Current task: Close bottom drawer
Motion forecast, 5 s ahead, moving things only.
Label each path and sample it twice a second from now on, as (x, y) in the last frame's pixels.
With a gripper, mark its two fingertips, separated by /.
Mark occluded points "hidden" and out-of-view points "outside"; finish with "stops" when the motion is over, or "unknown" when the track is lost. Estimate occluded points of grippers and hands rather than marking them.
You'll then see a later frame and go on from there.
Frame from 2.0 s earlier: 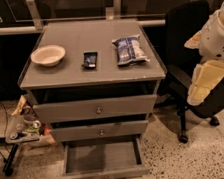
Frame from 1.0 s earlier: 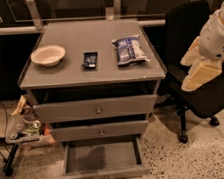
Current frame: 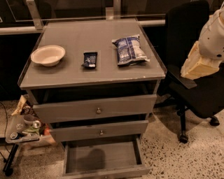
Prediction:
robot gripper with yellow fingers: (182, 72)/(183, 76) (167, 95)/(169, 99) (143, 123)/(144, 127) (142, 128)/(143, 132) (138, 137)/(139, 141) (124, 159)/(125, 163) (114, 177)/(115, 178) (114, 178)/(115, 178) (115, 178)/(116, 178) (117, 178)/(118, 178) (120, 178)/(121, 178)

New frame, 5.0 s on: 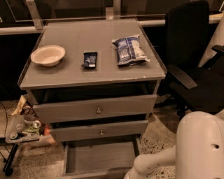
gray wooden drawer: (104, 159) (104, 159) (104, 159) (104, 159) (104, 159) (104, 159) (104, 159) (104, 157) (104, 154) stops
robot gripper with yellow fingers: (120, 178)/(121, 178) (120, 178)/(121, 178) (118, 178)/(120, 178) (117, 178)/(119, 178) (117, 178)/(118, 178) (117, 178)/(117, 178) (118, 177)/(115, 178) (120, 173)/(113, 178) (123, 169)/(111, 178) (122, 170)/(113, 178) (119, 173)/(115, 178)

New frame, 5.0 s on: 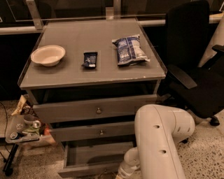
gray wooden drawer: (104, 154) (104, 153) (103, 152) (103, 150) (103, 148) (103, 146) (103, 145) (102, 144) (102, 143) stops
robot gripper with yellow fingers: (119, 173)/(115, 178) (118, 171)/(118, 174) (118, 168)/(119, 171) (118, 166)/(119, 168) (117, 162)/(118, 165) (117, 159)/(118, 162) (117, 158)/(118, 160) (119, 156)/(116, 163) (123, 151)/(112, 171) (122, 152)/(113, 170) (119, 155)/(115, 165)

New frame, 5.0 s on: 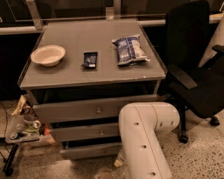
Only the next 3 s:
robot gripper with yellow fingers: (119, 155)/(115, 165) (117, 157)/(117, 160) (115, 153)/(115, 155) (114, 151)/(115, 153) (113, 149)/(114, 151) stops

